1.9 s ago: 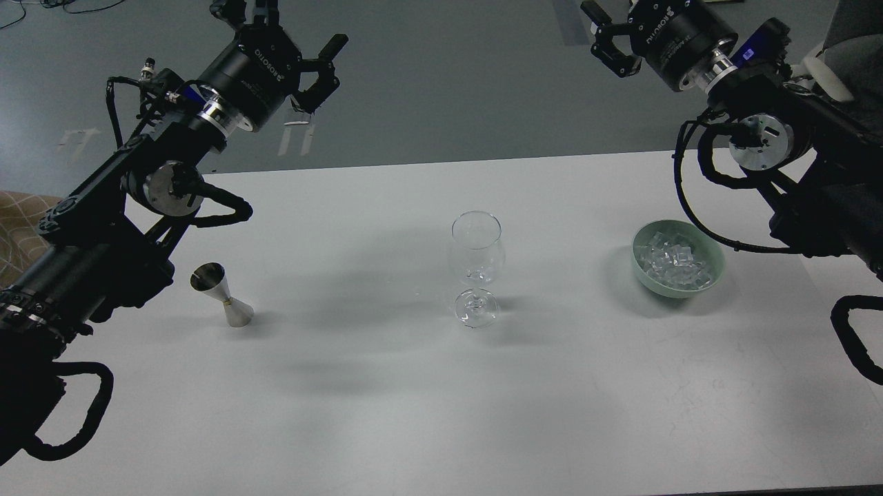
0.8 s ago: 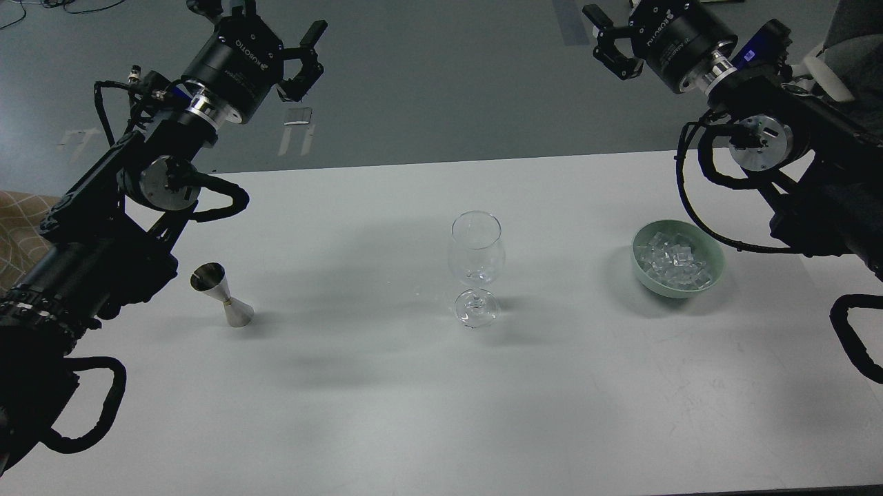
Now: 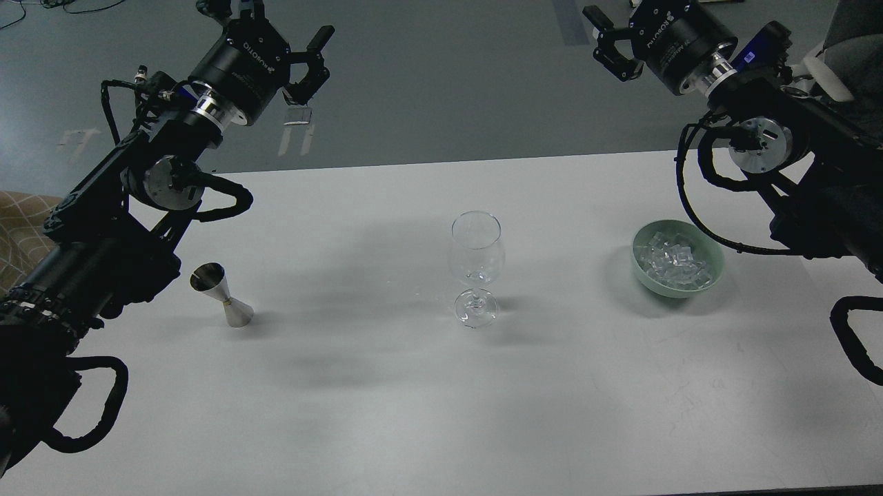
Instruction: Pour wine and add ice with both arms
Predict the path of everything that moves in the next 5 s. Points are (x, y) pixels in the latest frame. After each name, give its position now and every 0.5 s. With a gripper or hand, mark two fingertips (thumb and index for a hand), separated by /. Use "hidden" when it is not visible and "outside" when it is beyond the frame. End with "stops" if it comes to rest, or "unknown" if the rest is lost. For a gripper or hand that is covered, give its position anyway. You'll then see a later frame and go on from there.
robot's left gripper: outside/(326, 24) outside/(335, 28) outside/(299, 50) (147, 92)/(213, 149) (122, 226)/(191, 260) (148, 296)/(213, 315) (165, 295)/(225, 309) (187, 295)/(245, 309) (196, 278)/(243, 288) (208, 280)/(243, 289) (226, 279)/(250, 285)
robot's right gripper: outside/(589, 9) outside/(590, 9) outside/(590, 8) outside/(589, 14) outside/(589, 22) outside/(589, 24) outside/(584, 32) stops

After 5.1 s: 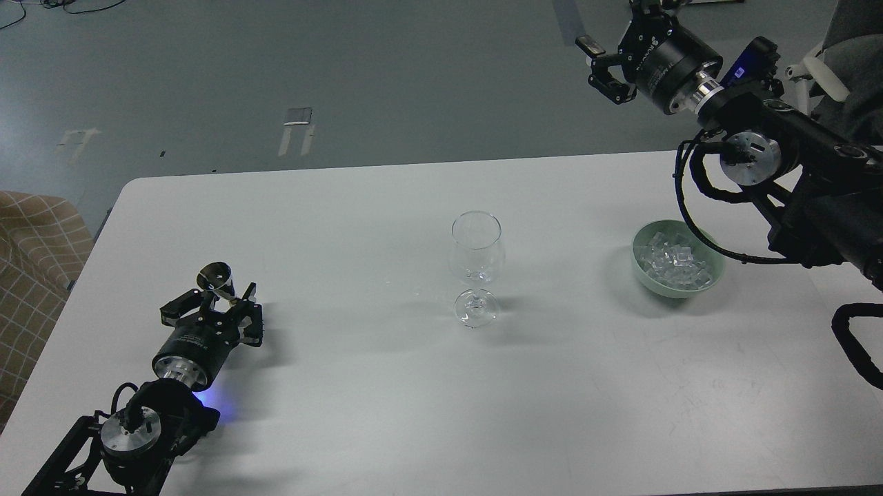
steel jigger: (228, 295) (232, 293) (230, 292) (242, 269) (241, 249) (253, 234) (289, 210) (321, 191) (336, 186) (389, 182) (411, 185)
robot's left gripper: (226, 280)/(249, 286) (232, 281)/(243, 284) (233, 281)/(238, 282) (249, 258)/(252, 259) (247, 238)/(250, 239) (258, 220)/(262, 221) (302, 200)/(305, 202) (332, 179)/(336, 181) (342, 172)/(345, 175) (403, 172)/(407, 175) (426, 175)/(429, 178)
robot's right gripper: outside/(582, 39) outside/(581, 38) outside/(582, 38) outside/(585, 39) (662, 37)/(634, 97) (665, 63)/(639, 120) (665, 69)/(638, 126) stops

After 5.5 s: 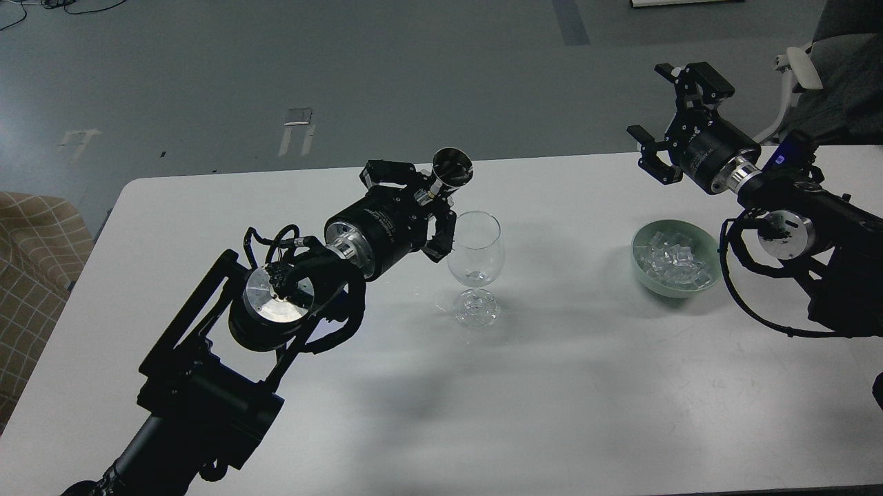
steel jigger: (435, 189) (434, 187) (434, 185) (431, 183) (423, 177) (415, 172) (414, 168) (413, 164) (419, 161) (425, 159) (428, 156)
person's hand: outside outside outside outside outside (810, 76)/(800, 87) (742, 69)/(719, 70) (763, 75)/(749, 76) (849, 117)/(834, 117) (812, 83)/(801, 93) (860, 88)/(847, 99)
robot's left gripper: (447, 176)/(450, 179) (449, 171)/(452, 174) (451, 176)/(454, 180) (442, 167)/(446, 172) (434, 163)/(438, 167) (428, 155)/(431, 160) (426, 150)/(429, 155) (424, 146)/(427, 151) (435, 147)/(437, 152) (434, 142)/(437, 147) (438, 137)/(440, 143)

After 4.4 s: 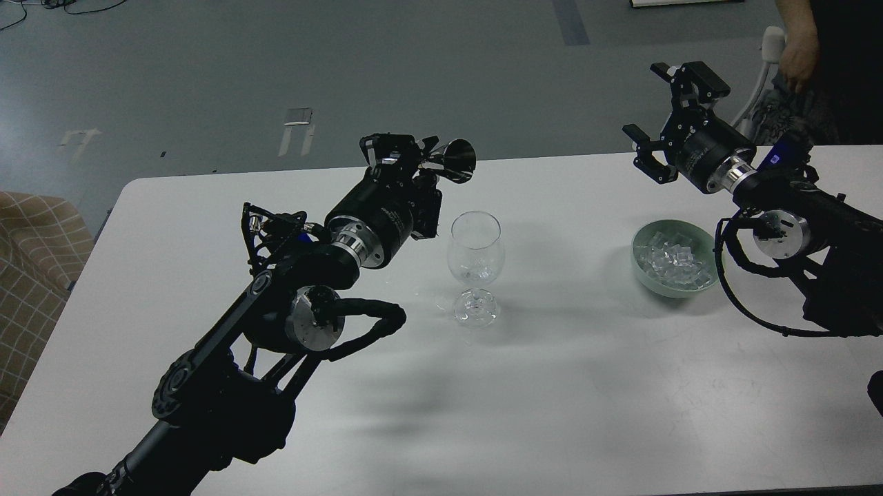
steel jigger: (425, 160) (427, 156) (427, 154) (426, 151) (425, 149) (422, 144) (397, 143) (304, 149) (251, 232) (232, 258) (233, 264)
person's hand: (807, 83)/(796, 92) (854, 88)/(842, 98) (822, 95)/(822, 107) (844, 100)/(834, 111) (852, 86)/(839, 97) (874, 63)/(874, 79) outside outside outside outside outside
robot's left gripper: (435, 143)/(438, 148) (438, 139)/(440, 144) (435, 134)/(437, 139) (436, 130)/(437, 135) (432, 124)/(433, 129) (430, 119)/(430, 124) (399, 114)/(401, 121) (305, 141)/(311, 146) (251, 229)/(258, 232) (233, 252)/(240, 254) (236, 246)/(244, 248)

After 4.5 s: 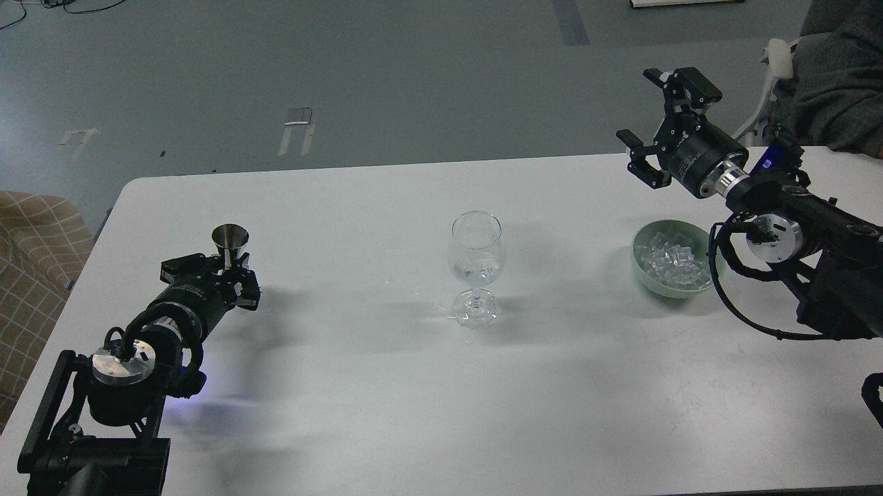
steel jigger: (232, 259) (233, 265) (234, 270) (233, 273) stops
robot's left gripper: (232, 251)/(239, 254) (236, 246)/(244, 248) (233, 260)/(246, 263) (227, 261)/(249, 266) (226, 261)/(250, 267) (203, 263)/(259, 277) (183, 283)/(240, 297) (108, 283)/(173, 302) (44, 110)/(112, 161) (168, 63)/(208, 121) (185, 69)/(226, 125)
robot's right gripper: (648, 77)/(622, 133) (648, 78)/(622, 134) (648, 82)/(623, 137) (650, 85)/(625, 140) (649, 84)/(624, 139) (649, 84)/(624, 139) (648, 83)/(622, 138) (650, 83)/(625, 138) (678, 64)/(667, 120) (725, 123)/(767, 130) (700, 235)/(748, 219)

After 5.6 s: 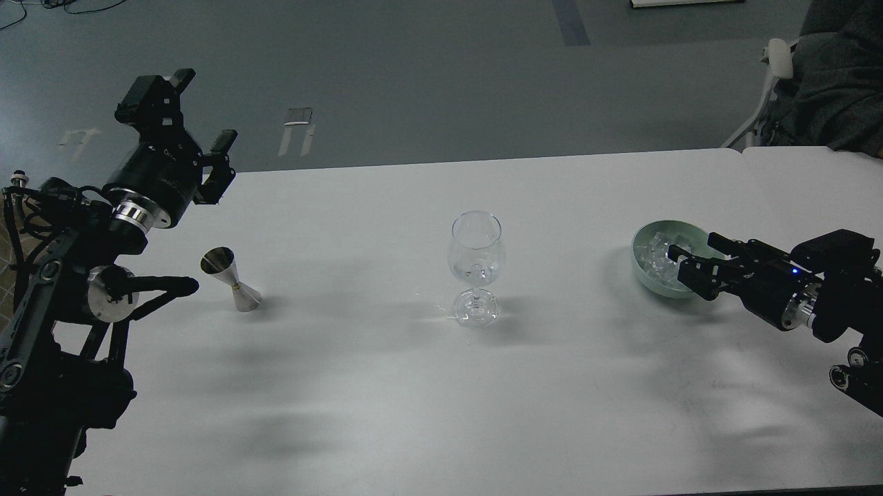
clear ice cube: (677, 254) (677, 254) (677, 254) (677, 254) (679, 249) (640, 219) (567, 182) (507, 155) (506, 177) (497, 202) (475, 215)
robot's left gripper: (188, 72)/(228, 128) (188, 69)/(228, 125) (187, 68)/(228, 124) (187, 67)/(228, 124) (184, 66)/(226, 122) (184, 64)/(226, 121) (187, 58)/(230, 115) (207, 66)/(246, 122) stops
robot's right gripper: (672, 254)/(702, 244) (671, 254)/(697, 245) (672, 255)/(697, 247) (672, 258)/(693, 251) (681, 254)/(681, 254) (692, 174)/(692, 174) (603, 117)/(603, 117) (503, 167)/(503, 167) (506, 173)/(506, 173) (491, 213)/(491, 213) (475, 217)/(475, 217)

